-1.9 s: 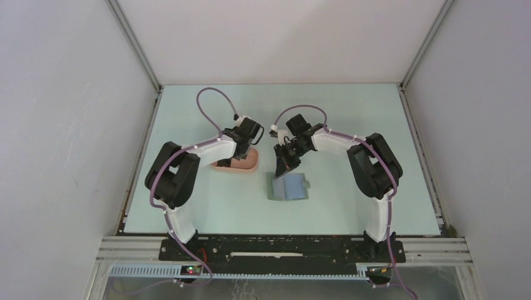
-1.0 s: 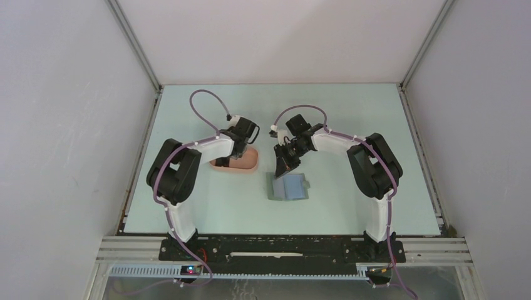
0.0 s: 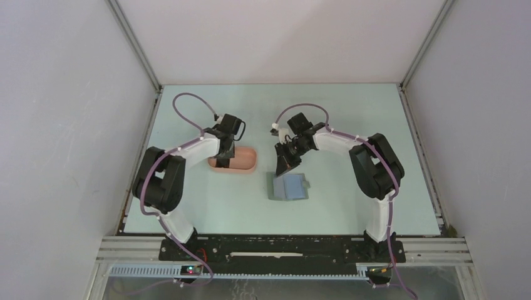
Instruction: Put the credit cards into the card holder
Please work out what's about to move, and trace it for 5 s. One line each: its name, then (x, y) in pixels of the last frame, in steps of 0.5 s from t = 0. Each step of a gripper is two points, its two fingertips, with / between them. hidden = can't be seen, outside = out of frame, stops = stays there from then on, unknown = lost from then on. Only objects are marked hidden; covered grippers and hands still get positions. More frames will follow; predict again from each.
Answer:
pink oval tray: (233, 159) (233, 159) (233, 159) (234, 159) (237, 158) (247, 157) (248, 157) (249, 158) (250, 159) stops
black credit card: (222, 160) (222, 160) (222, 160) (224, 159) (228, 159) (235, 158) (237, 159) (238, 160) (239, 162) (238, 164) (236, 165)
robot's left gripper: (216, 156)/(226, 155) (207, 147)/(228, 145) (199, 155)/(217, 147) (207, 166)/(215, 163) (215, 165)/(215, 165) (224, 164)/(224, 164) (226, 167)/(226, 167) (229, 168)/(229, 168) (228, 171)/(228, 171) stops
robot's right gripper: (277, 174)/(278, 174) (279, 161)/(280, 161) (263, 126)/(268, 112) (243, 154)/(251, 146) (239, 163)/(248, 159) (240, 161)/(251, 158) (240, 159)/(252, 155) (239, 159)/(251, 155) (237, 162)/(249, 158) (234, 163)/(245, 160) (232, 165)/(243, 162)

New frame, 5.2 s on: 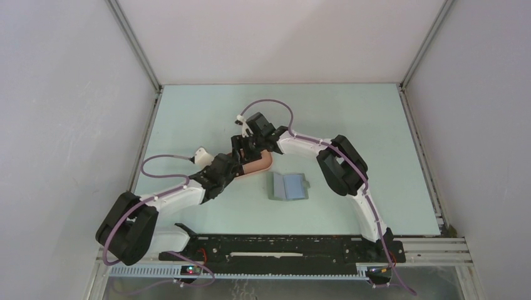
black credit card: (236, 166) (236, 166) (236, 164) (236, 163) (236, 162) (235, 162) (235, 162) (239, 161) (245, 155) (257, 153) (282, 161)
grey credit card: hidden hidden (241, 163) (241, 163) (241, 163) (242, 163) (244, 165) (243, 163) (248, 159) stops
robot's left gripper: (229, 174)/(229, 174) (229, 173)/(229, 173) (229, 172)/(229, 172) (229, 171)/(229, 171) (229, 171)/(229, 171) (229, 171)/(229, 171) (233, 171)/(233, 171) (231, 170)/(231, 170) (230, 172)/(235, 167) (223, 162)/(231, 156) (249, 168)/(257, 171)
robot's right gripper: (232, 165)/(243, 162) (232, 163)/(243, 161) (232, 161)/(242, 159) (233, 159)/(242, 158) (237, 158)/(241, 158) (239, 158)/(239, 158) (235, 161)/(236, 161) (243, 158)/(243, 158) (250, 153)/(250, 153) (257, 138)/(257, 138) (289, 159)/(289, 159)

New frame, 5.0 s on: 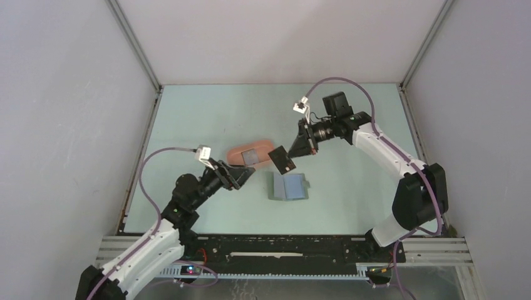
black credit card: (281, 160) (292, 171) (293, 171) (292, 172) (284, 178) (279, 181) (278, 184) stops
robot's left gripper: (245, 166)/(254, 168) (269, 170)/(275, 175) (283, 168)/(284, 170) (285, 168)/(285, 168) (279, 172)/(279, 172) (276, 177)/(276, 177) (276, 178)/(276, 178) stops
robot's right gripper: (287, 156)/(287, 156) (296, 167)/(296, 167) (296, 168)/(296, 168) (295, 168)/(295, 168) (304, 166)/(303, 159) (301, 189)/(301, 188) stops

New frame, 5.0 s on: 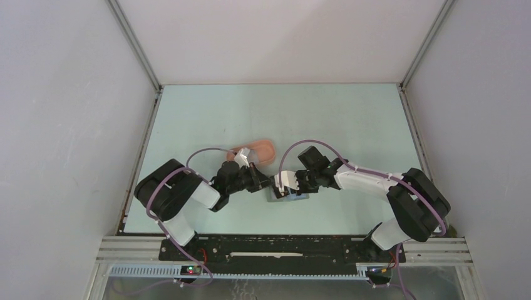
robot's right gripper: (299, 191)/(299, 188) (299, 191)/(299, 188) (299, 191)/(298, 188) (299, 191)/(298, 188) (299, 192)/(298, 188) (298, 193)/(297, 187) (299, 191)/(297, 184) (300, 194)/(299, 188) (299, 193)/(298, 187) (298, 194)/(297, 187) (281, 198)/(281, 198)

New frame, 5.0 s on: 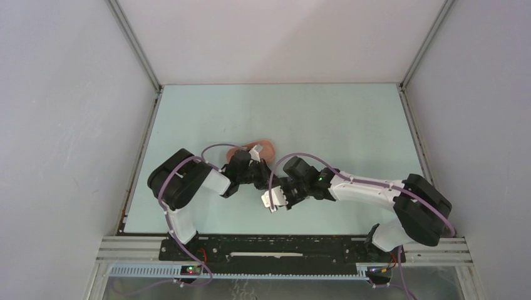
robot's left gripper: (283, 184)/(283, 184) (284, 184)/(284, 184) (284, 184)/(285, 184) (284, 184)/(287, 183) (283, 184)/(285, 183) (280, 179)/(282, 178) (271, 162)/(274, 164) (278, 183)/(279, 183) (283, 192)/(283, 192) stops
robot's right gripper: (281, 198)/(281, 198) (277, 194)/(277, 194) (280, 192)/(280, 192) (285, 187)/(285, 187) (290, 184)/(290, 183) (298, 183)/(299, 172) (297, 183)/(301, 172) (291, 182)/(297, 180) stops

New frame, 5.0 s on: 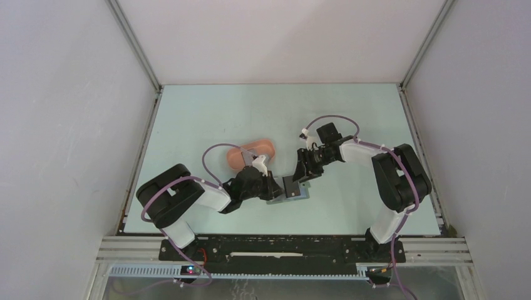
black credit card: (291, 186) (292, 186) (293, 186) (293, 186) (293, 186) (293, 186) (293, 186) (291, 186) (288, 187) (283, 188) (278, 189)
robot's left gripper: (284, 191)/(284, 191) (284, 191)/(284, 191) (282, 191)/(283, 191) (282, 190)/(283, 191) (285, 188)/(287, 188) (286, 188)/(288, 188) (287, 188)/(289, 188) (283, 186)/(289, 187) (279, 186)/(284, 186) (274, 187)/(279, 187) (267, 184)/(272, 184)
robot's right gripper: (293, 180)/(299, 180) (292, 179)/(297, 180) (294, 177)/(299, 179) (296, 176)/(301, 177) (296, 178)/(301, 180) (295, 177)/(299, 179) (295, 178)/(297, 179) (292, 178)/(295, 180) (287, 180)/(290, 181) (283, 179)/(286, 180) (279, 179)/(281, 180)

